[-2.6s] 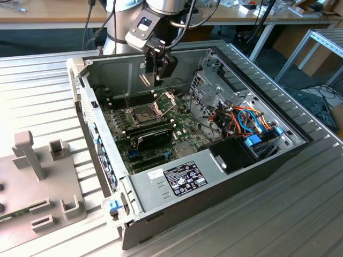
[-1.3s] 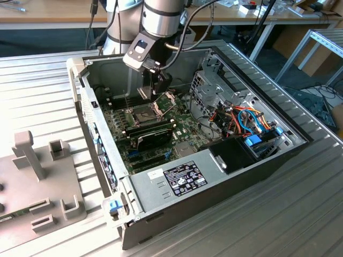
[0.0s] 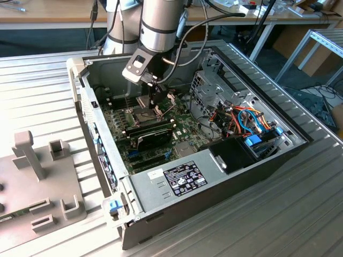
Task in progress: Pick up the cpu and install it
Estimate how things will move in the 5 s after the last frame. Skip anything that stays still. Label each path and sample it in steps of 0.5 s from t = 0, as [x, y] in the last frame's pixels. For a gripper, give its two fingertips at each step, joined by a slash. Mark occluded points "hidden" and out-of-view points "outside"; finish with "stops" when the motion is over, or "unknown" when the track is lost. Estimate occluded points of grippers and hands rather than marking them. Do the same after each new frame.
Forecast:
square silver CPU: [145, 101] [145, 103] [144, 105] [144, 106] [144, 108] [144, 109] [144, 110] stops
gripper: [151, 107]/[144, 96] [150, 109]/[144, 98] [150, 112]/[143, 101] [150, 112]/[143, 101] [149, 113]/[143, 102] [149, 115]/[142, 104] [148, 116]/[142, 105] stops

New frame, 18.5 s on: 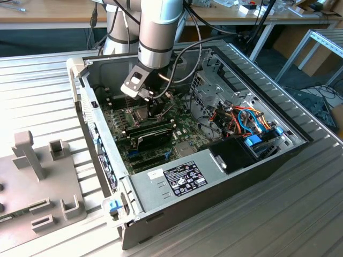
gripper: [149, 118]/[142, 105] [149, 118]/[142, 105] [149, 117]/[142, 105] [150, 116]/[142, 104] [150, 116]/[143, 104] [150, 116]/[143, 104] [150, 115]/[143, 103] [151, 115]/[143, 103] [150, 114]/[144, 103] [148, 110]/[146, 108] [148, 110]/[147, 108]

